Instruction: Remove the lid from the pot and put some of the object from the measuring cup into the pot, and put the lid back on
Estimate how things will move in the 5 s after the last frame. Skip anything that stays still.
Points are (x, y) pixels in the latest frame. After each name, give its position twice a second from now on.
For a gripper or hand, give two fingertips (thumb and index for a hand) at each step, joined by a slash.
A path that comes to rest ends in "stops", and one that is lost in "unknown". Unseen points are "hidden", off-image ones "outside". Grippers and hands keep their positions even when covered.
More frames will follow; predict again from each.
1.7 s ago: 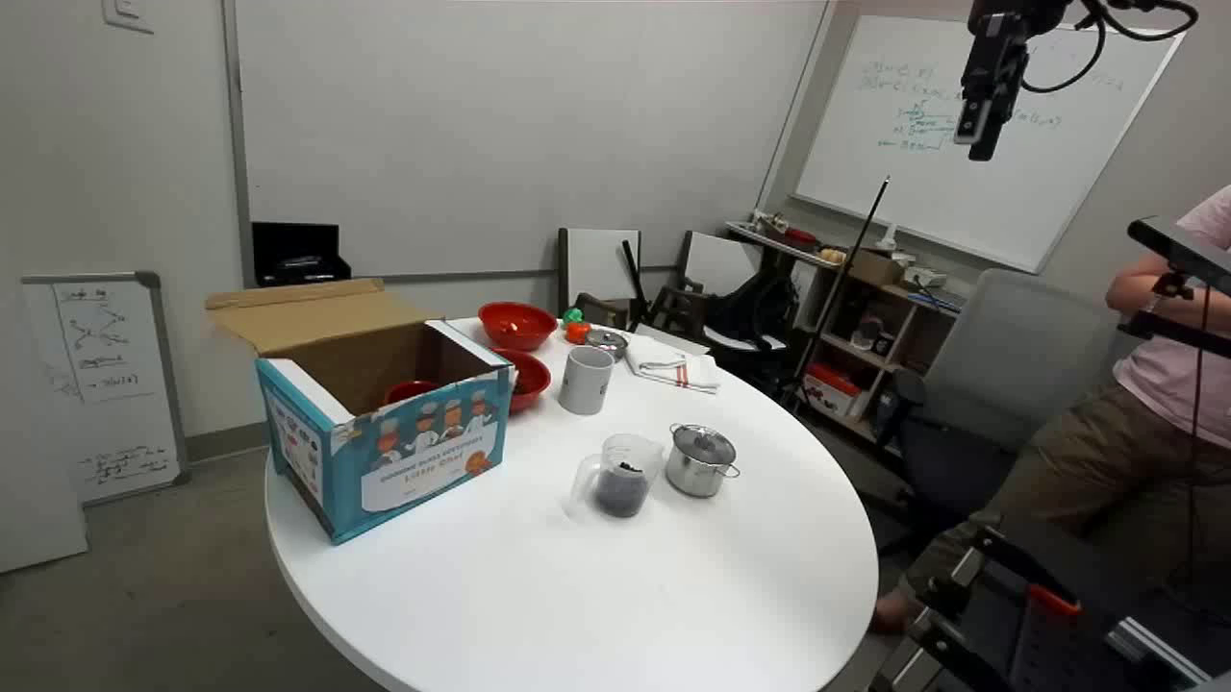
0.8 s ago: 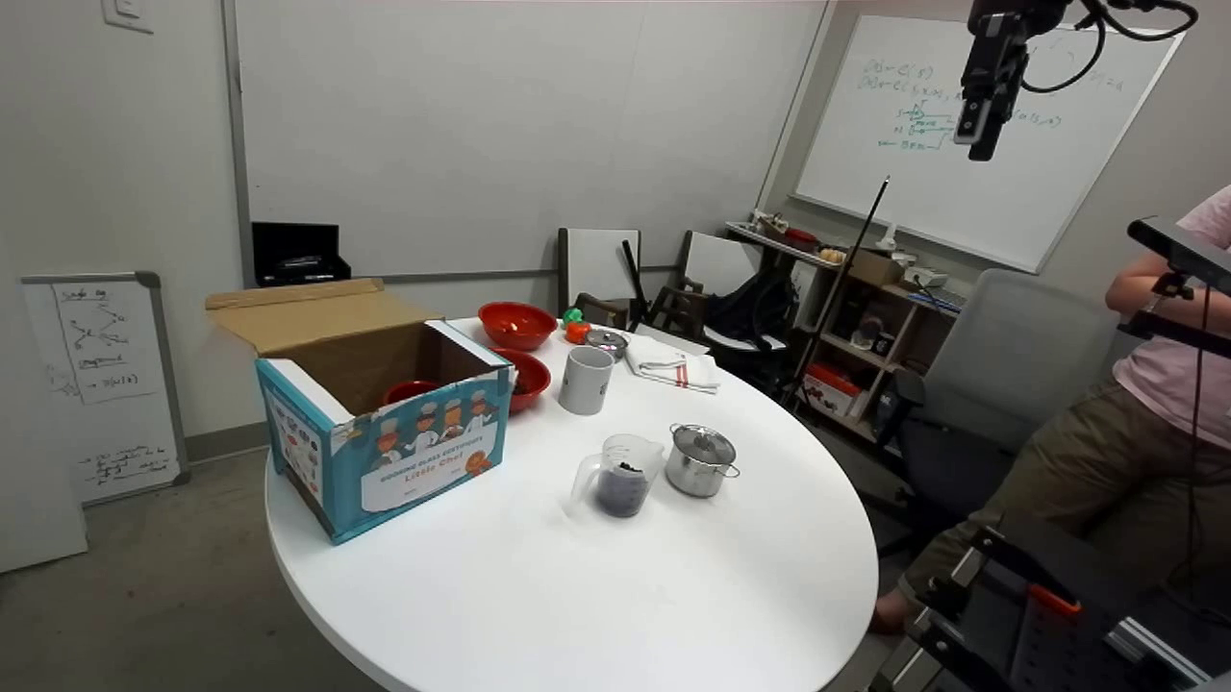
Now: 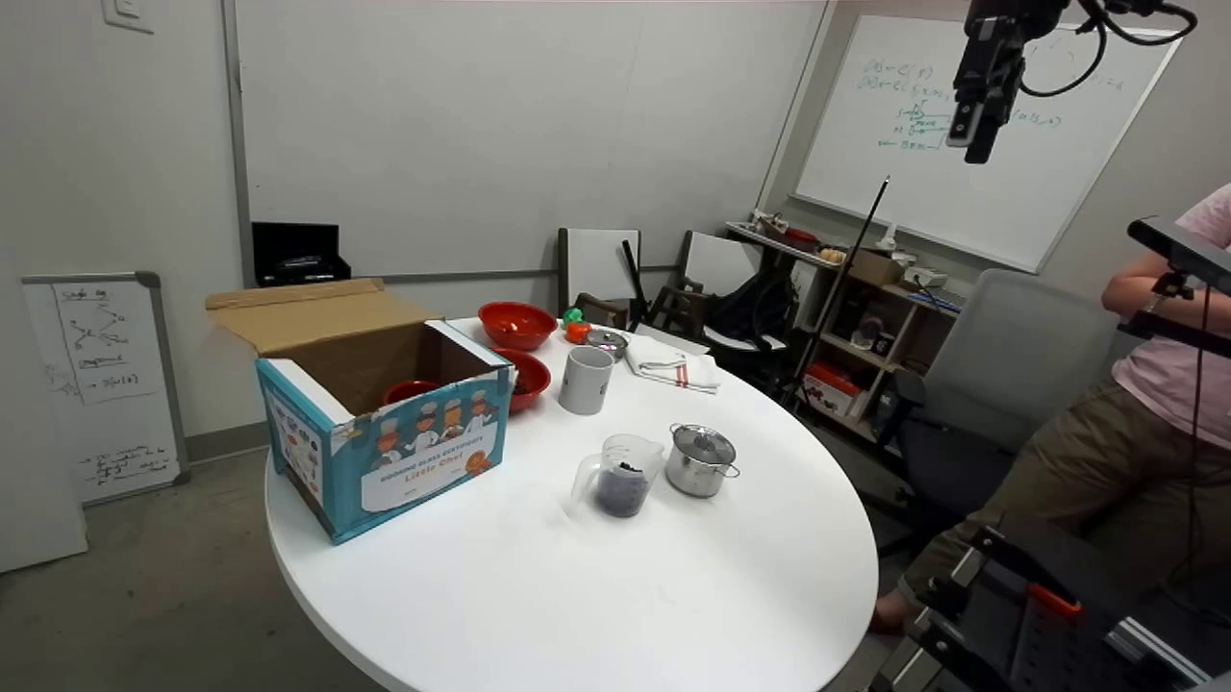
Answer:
gripper: (975, 163)/(957, 150) (919, 203)/(880, 190) (909, 216)/(869, 205) (885, 267)/(849, 263) (845, 315)/(798, 314) (828, 355)/(779, 359) (820, 360)/(773, 364) (790, 381)/(743, 387) (759, 388)/(714, 396) (753, 415)/(710, 424) (742, 427)/(700, 437)

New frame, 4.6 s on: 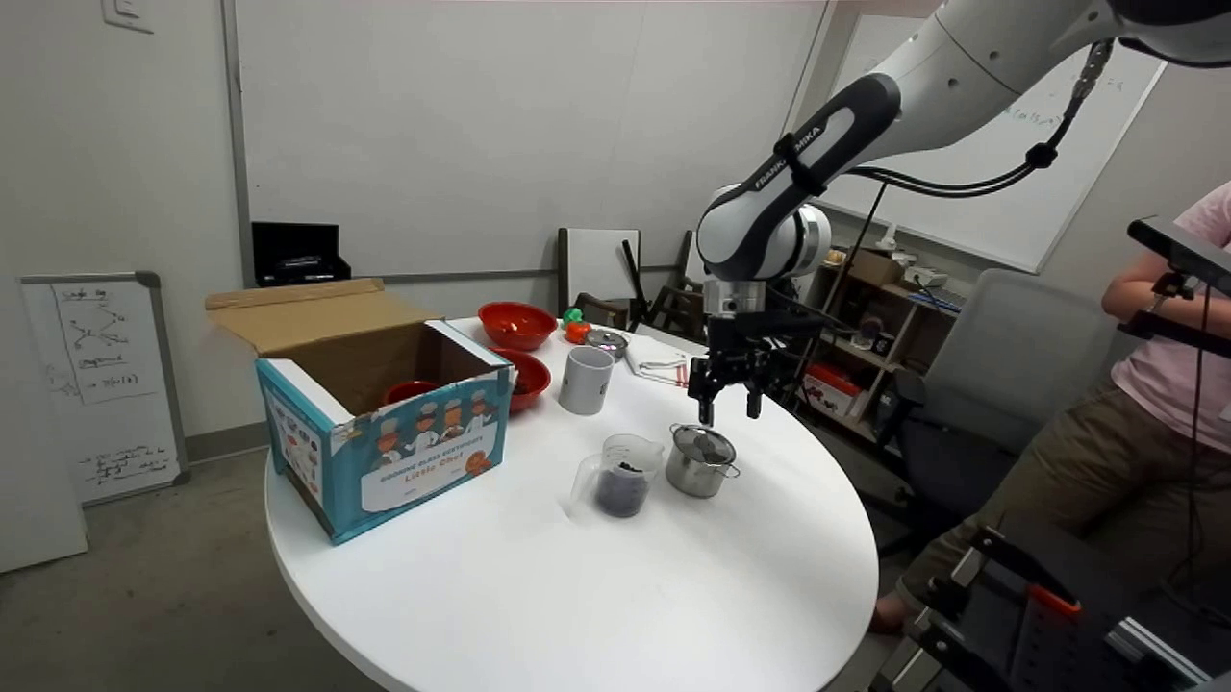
round metal pot lid: (704, 444) (704, 444) (704, 444) (706, 441) (719, 426) (741, 413) (794, 422) (795, 440) (778, 461) (768, 479) (761, 492)
gripper: (752, 418)/(710, 427) (739, 430)/(696, 439) (728, 440)/(691, 447) (714, 445)/(702, 447) (719, 435)/(718, 435) (742, 409)/(741, 409) (803, 421)/(802, 421) (791, 435)/(791, 435) (774, 460)/(773, 460) (777, 480)/(777, 480) (765, 493)/(760, 493)

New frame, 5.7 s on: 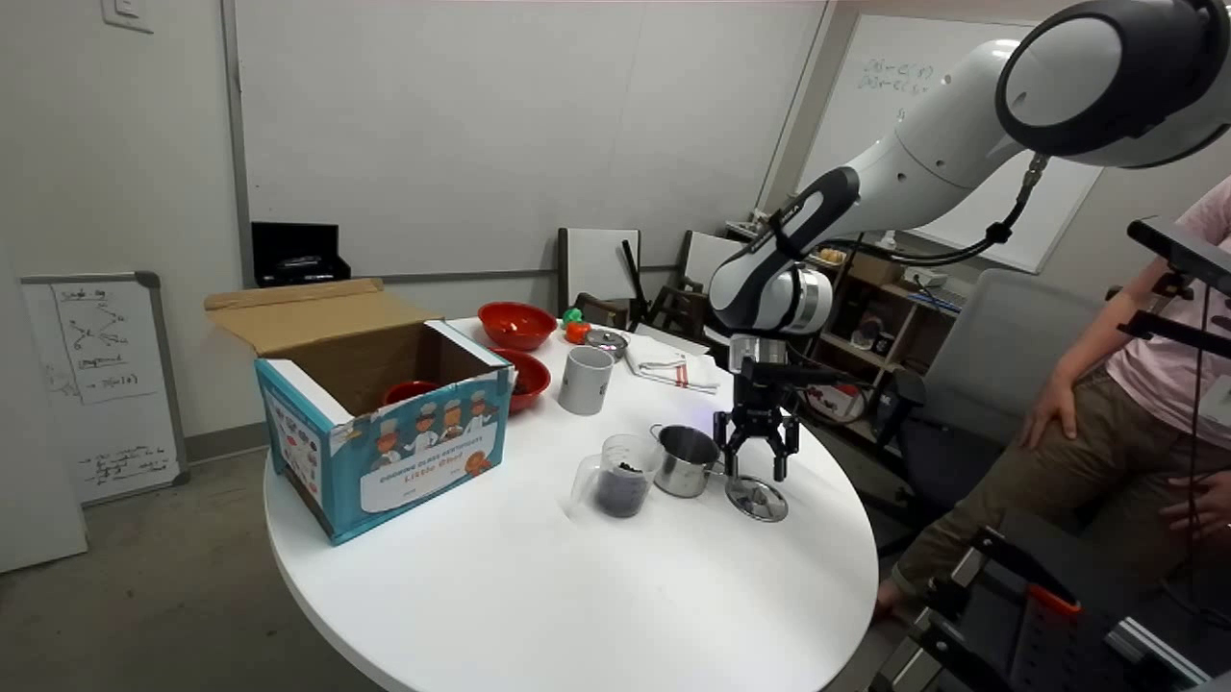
human hand on the left: (1071, 436)/(1033, 448) (1008, 413)/(984, 428) (959, 423)/(939, 428) (1003, 438)/(984, 442) (1062, 453)/(1042, 457) (1060, 448)/(1042, 453) (1028, 436)/(1013, 443) (996, 425)/(985, 431) (1016, 436)/(1004, 444) (1028, 447)/(1015, 455) (1009, 434)/(997, 441)
gripper: (779, 484)/(738, 484) (781, 426)/(732, 427) (764, 365)/(709, 366) (727, 346)/(665, 352) (690, 362)/(621, 356) (615, 407)/(552, 386) (601, 465)/(551, 441) (613, 483)/(565, 460) (617, 479)/(576, 450) (619, 479)/(583, 451) (607, 479)/(591, 467)

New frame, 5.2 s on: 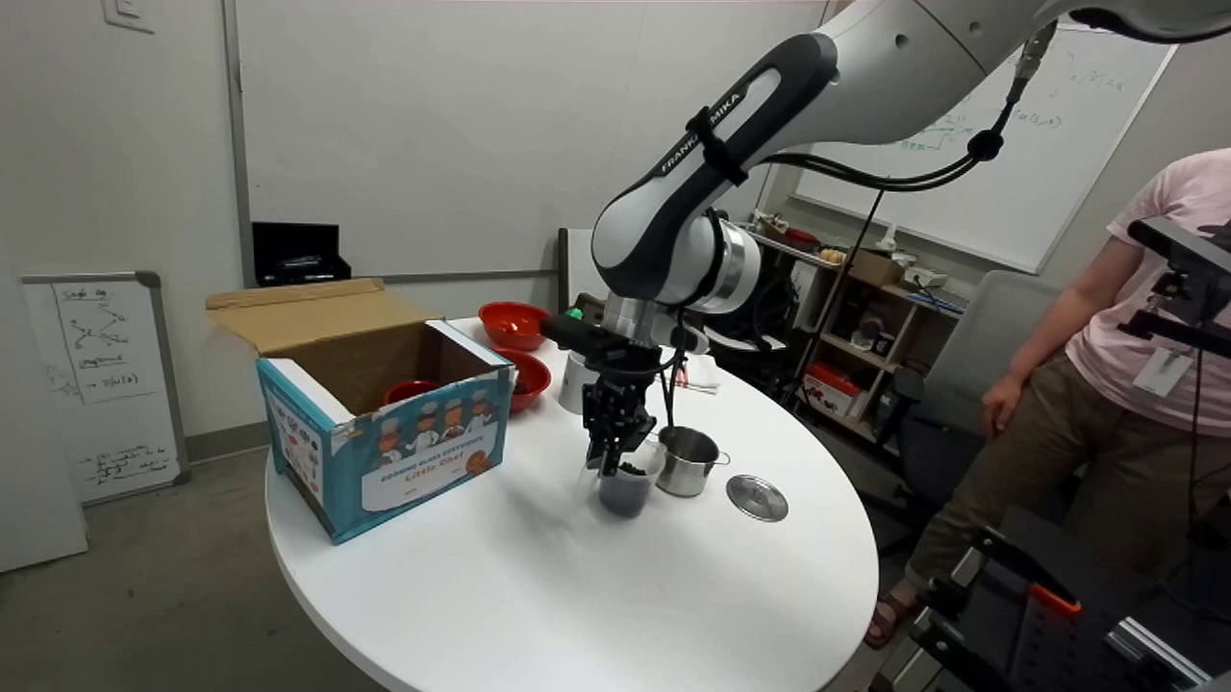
clear measuring cup with dark beans: (625, 477) (623, 471) (644, 437) (670, 409) (681, 409) (688, 423) (686, 426) (671, 409) (666, 403) (671, 409) (679, 417)
human hand on the left: (1000, 429)/(989, 434) (953, 404)/(940, 411) (938, 397)/(925, 403) (930, 394)/(918, 400) (926, 393)/(915, 398) (925, 392)/(913, 398) (925, 393)/(912, 398) (925, 394)/(912, 398) (938, 405)/(923, 409) (974, 427)/(957, 431) (1029, 446)/(1013, 452)
human hand on the right: outside (1066, 450)/(1068, 479) (1094, 474)/(1103, 488) (1090, 474)/(1100, 484) (1084, 471)/(1092, 480) (1083, 471)/(1091, 480) (1087, 473)/(1096, 483) (1099, 478)/(1108, 488) (1127, 487)/(1138, 495) (1156, 494)/(1167, 502) outside
gripper: (605, 479)/(594, 470) (603, 475)/(592, 466) (625, 436)/(612, 428) (668, 398)/(652, 392) (694, 390)/(677, 382) (708, 411)/(689, 403) (708, 406)/(690, 398) (687, 382)/(669, 373) (691, 384)/(675, 375) (700, 387)/(683, 377) (712, 399)/(696, 389)

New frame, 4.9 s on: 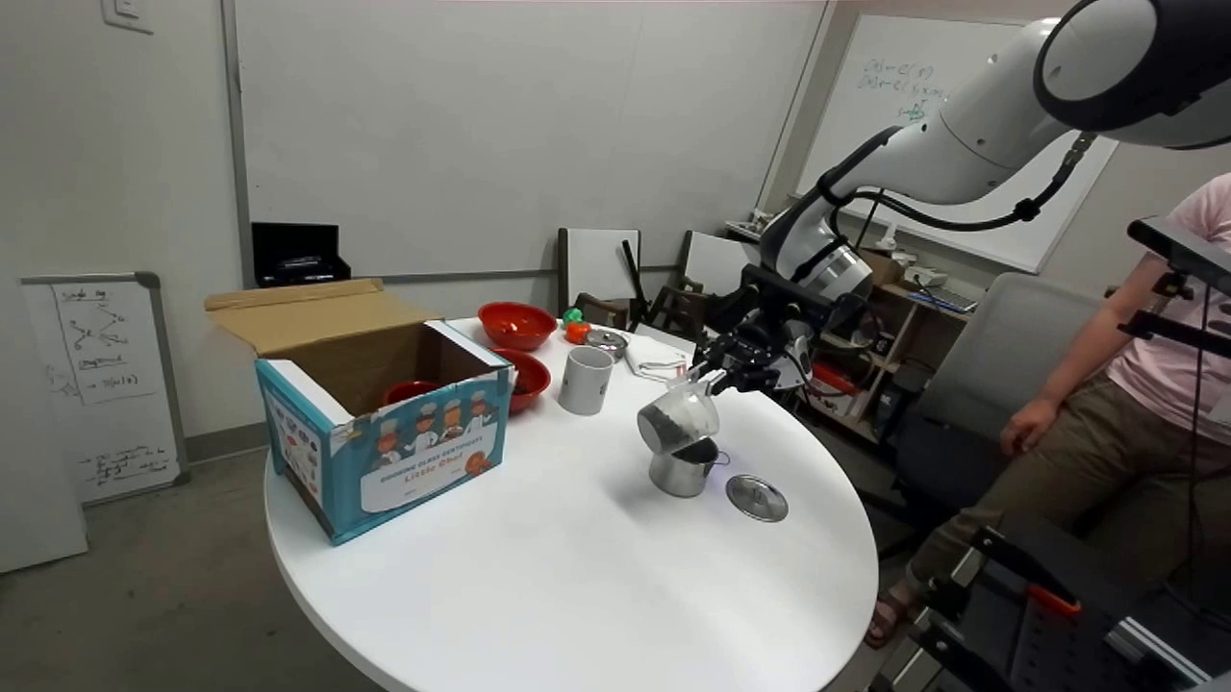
clear measuring cup with dark beans: (677, 417) (689, 416) (689, 400) (687, 398) (681, 401) (674, 399) (676, 395) stops
human hand on the left: (1027, 448)/(1010, 454) (1042, 438)/(1029, 440) (1039, 436)/(1023, 438) stops
gripper: (710, 397)/(693, 387) (723, 398)/(707, 388) (727, 384)/(712, 372) (726, 380)/(711, 368) (722, 385)/(706, 374) (710, 382)/(695, 371) (715, 379)/(700, 368) (717, 377)/(702, 366) stops

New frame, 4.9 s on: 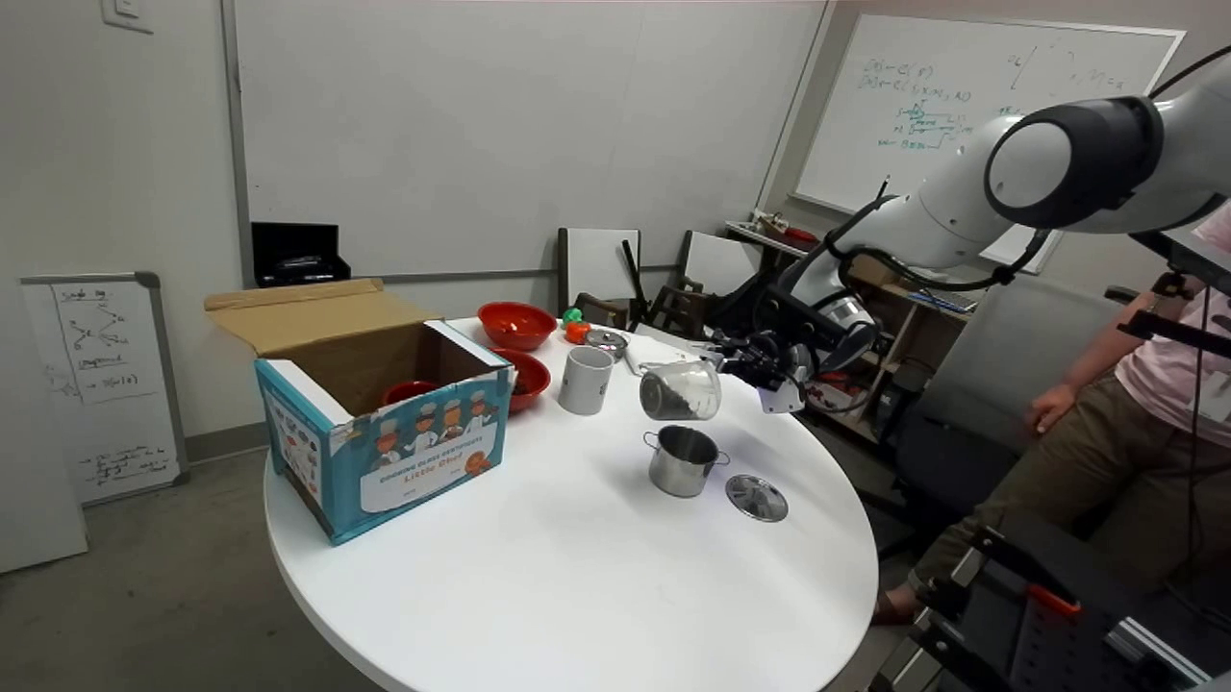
clear measuring cup with dark beans: (679, 388) (681, 387) (684, 386) (686, 385) (683, 387) (680, 390) (677, 390) (661, 404) (644, 423) (634, 438) (619, 456)
human hand on the left: (1041, 431)/(1027, 431) (1039, 430)/(1025, 429) (1038, 429)/(1023, 428) (1037, 429)/(1021, 427) (1038, 430)/(1023, 429) (1039, 430)/(1025, 430) (1037, 431)/(1024, 429) (1009, 426)/(995, 427) (967, 421)/(952, 427) (986, 431)/(967, 433) (1037, 461)/(1019, 465)
human hand on the right: outside outside outside outside outside outside outside (1191, 519)/(1198, 532) (1160, 482)/(1169, 494) (1162, 477)/(1171, 486) outside
gripper: (721, 372)/(707, 362) (726, 371)/(711, 360) (729, 366)/(714, 355) (732, 367)/(717, 356) (731, 367)/(716, 356) (722, 373)/(707, 362) (716, 369)/(700, 359) (699, 378)/(681, 369) (671, 404)/(652, 397) (658, 421)/(637, 417) (627, 448)/(608, 446)

